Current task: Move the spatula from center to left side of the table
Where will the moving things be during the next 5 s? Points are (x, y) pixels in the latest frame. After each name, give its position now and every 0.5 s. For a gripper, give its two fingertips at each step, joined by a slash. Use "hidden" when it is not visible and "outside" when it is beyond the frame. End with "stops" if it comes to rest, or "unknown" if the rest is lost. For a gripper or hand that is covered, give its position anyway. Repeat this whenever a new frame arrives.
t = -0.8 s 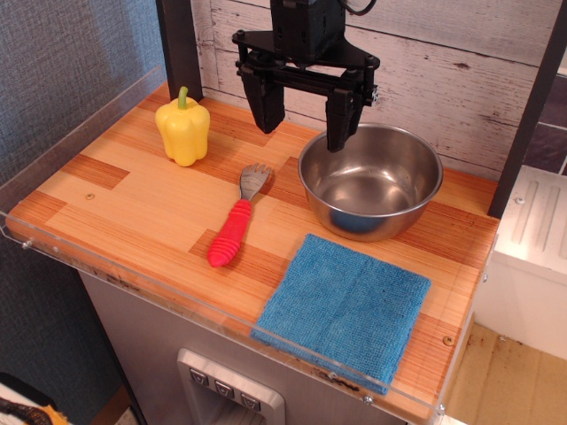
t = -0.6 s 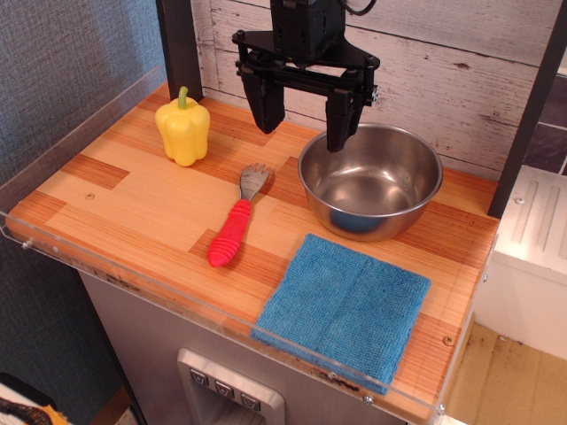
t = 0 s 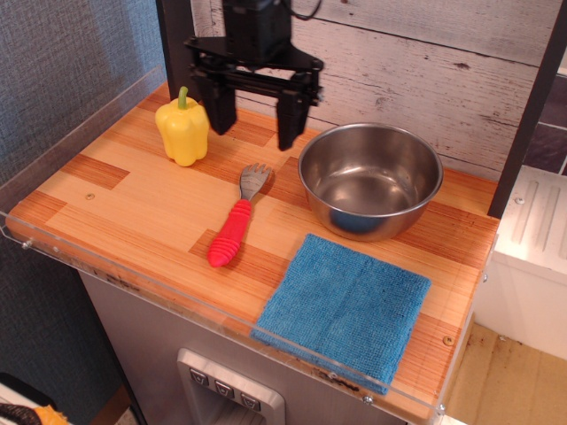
red-handled fork: (237, 216) (237, 216) (237, 216) (239, 216) (237, 215) (226, 196) (144, 172) (62, 148) (70, 161) (90, 170) (103, 173)
black gripper: (222, 133)/(284, 149) (192, 190)/(255, 207) (181, 225)/(241, 243) (178, 253)/(229, 269) (192, 257)/(225, 265) (179, 236)/(213, 244) (98, 209)/(126, 217) (16, 182)/(39, 190) (18, 194)/(47, 202) (35, 197)/(74, 205) (47, 188)/(97, 197)

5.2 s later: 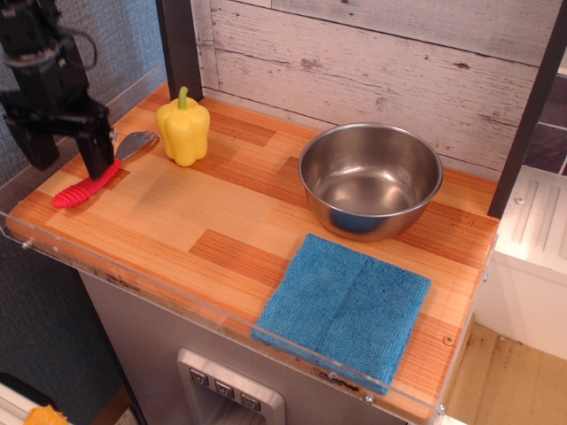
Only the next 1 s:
black gripper: (43, 168)/(97, 178) (92, 148)/(150, 160) (157, 135)/(211, 155)

